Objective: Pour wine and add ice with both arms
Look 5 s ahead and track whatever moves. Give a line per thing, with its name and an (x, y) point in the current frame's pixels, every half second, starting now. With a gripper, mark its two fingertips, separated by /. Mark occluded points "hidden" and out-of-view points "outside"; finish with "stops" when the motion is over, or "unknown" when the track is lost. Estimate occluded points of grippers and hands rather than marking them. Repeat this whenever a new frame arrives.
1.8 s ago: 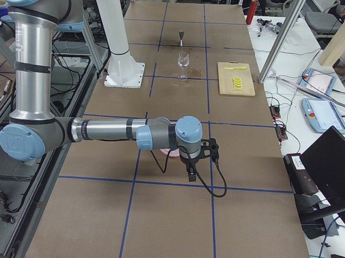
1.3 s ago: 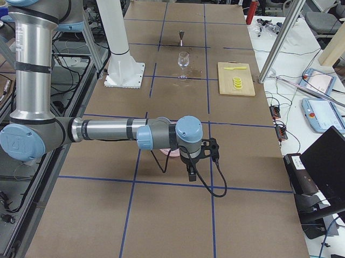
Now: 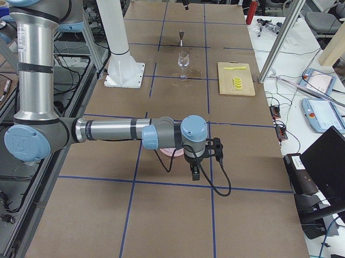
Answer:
robot's left gripper: (187, 6)/(186, 11) (176, 22)/(176, 27) (169, 28)/(169, 33) (169, 30)/(170, 36) (172, 35)/(173, 42) (174, 38)/(175, 45) (177, 37)/(177, 44) (180, 35)/(181, 42) (181, 37)/(182, 43) stops
robot's right gripper: (193, 157)/(195, 176) (194, 156)/(196, 175) (195, 145)/(195, 163) (190, 125)/(189, 142) (189, 119)/(188, 135) (189, 117)/(187, 133) stops

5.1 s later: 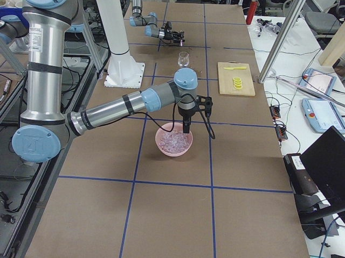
steel jigger: (181, 38) (181, 38) (181, 37) (183, 35) (187, 30) (191, 25) (193, 22) (195, 23) (195, 28) (194, 32) (192, 35)
robot's left gripper: (182, 38)/(183, 42) (183, 40)/(183, 41) (183, 40)/(183, 41) (183, 37)/(184, 39) (189, 31)/(190, 32) (194, 27)/(194, 28) (196, 24)/(196, 26) (197, 25)/(197, 26) (197, 31)/(197, 33) (198, 35)/(197, 37) (196, 38)/(196, 40)

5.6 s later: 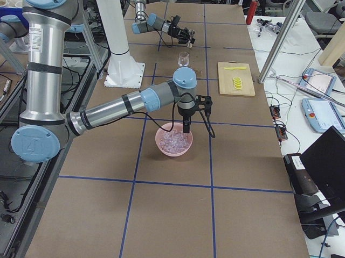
robot's left gripper: (193, 42)/(192, 44) (190, 45)/(189, 47) (189, 47)/(188, 49) (189, 48)/(188, 50) (190, 45)/(189, 48) (191, 44)/(189, 47) (191, 44)/(190, 47) (191, 44)/(190, 46) stops

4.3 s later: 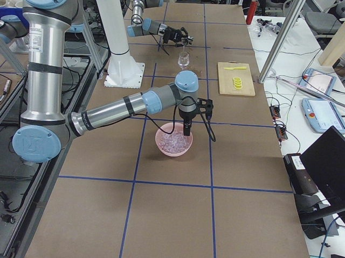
steel jigger: (185, 40) (186, 40) (186, 40) (187, 39) (186, 38) (186, 37) (185, 35) (185, 34) stops
robot's left gripper: (191, 42)/(190, 45) (191, 41)/(191, 44) (192, 41)/(191, 44) (191, 41)/(191, 43) (190, 41)/(189, 44) (189, 39)/(188, 42) (189, 38)/(188, 41) (188, 37)/(188, 39) stops
robot's right gripper: (189, 119)/(188, 134) (189, 119)/(188, 134) (189, 119)/(188, 134) (189, 119)/(188, 134) (189, 118)/(188, 134) (190, 118)/(188, 134) (190, 118)/(189, 134) (189, 118)/(188, 133) (184, 120)/(183, 134) (180, 123)/(180, 137) (178, 127)/(178, 140)

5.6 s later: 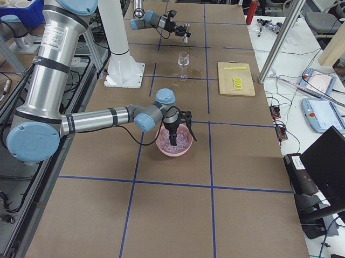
clear ice cube: (172, 144) (172, 144) (172, 143) (172, 143) (172, 142) (172, 134) (173, 126) (174, 118) (175, 113) (175, 109) (177, 101)
robot's right gripper: (175, 132)/(175, 145) (174, 135)/(174, 146) (174, 138)/(174, 148) (174, 140)/(174, 147) (174, 140)/(174, 143) (174, 132)/(174, 135) (175, 123)/(175, 126) (177, 115)/(177, 118) (178, 110)/(178, 113) (178, 106)/(177, 109) (180, 97)/(180, 100)

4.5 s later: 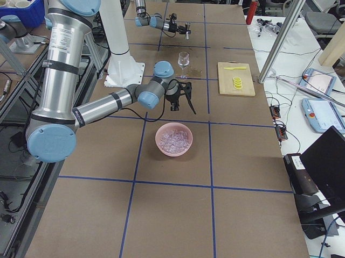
steel jigger: (187, 31) (186, 33) (184, 35) (183, 36) (183, 37) (183, 37) (183, 38) (183, 38) (183, 38) hidden hidden
clear ice cube: (175, 110) (177, 102) (179, 94) (180, 86) (181, 83) (182, 80) (183, 77) (183, 74) (184, 70) (186, 65) (189, 60)
robot's left gripper: (189, 34)/(189, 34) (186, 36)/(187, 38) (186, 37)/(186, 39) (185, 38)/(185, 39) (185, 38)/(185, 40) (185, 38)/(185, 40) (185, 38)/(185, 40) (183, 37)/(183, 42) (181, 35)/(180, 41) (176, 37)/(175, 43) (169, 36)/(168, 42)
robot's right gripper: (178, 106)/(177, 110) (180, 98)/(180, 101) (182, 89)/(181, 92) (183, 81)/(183, 85) (184, 78)/(184, 81) (185, 75)/(185, 79) (186, 72)/(186, 75) (186, 66)/(186, 70) (186, 65)/(186, 68) (188, 61)/(188, 65) (191, 55)/(191, 58)

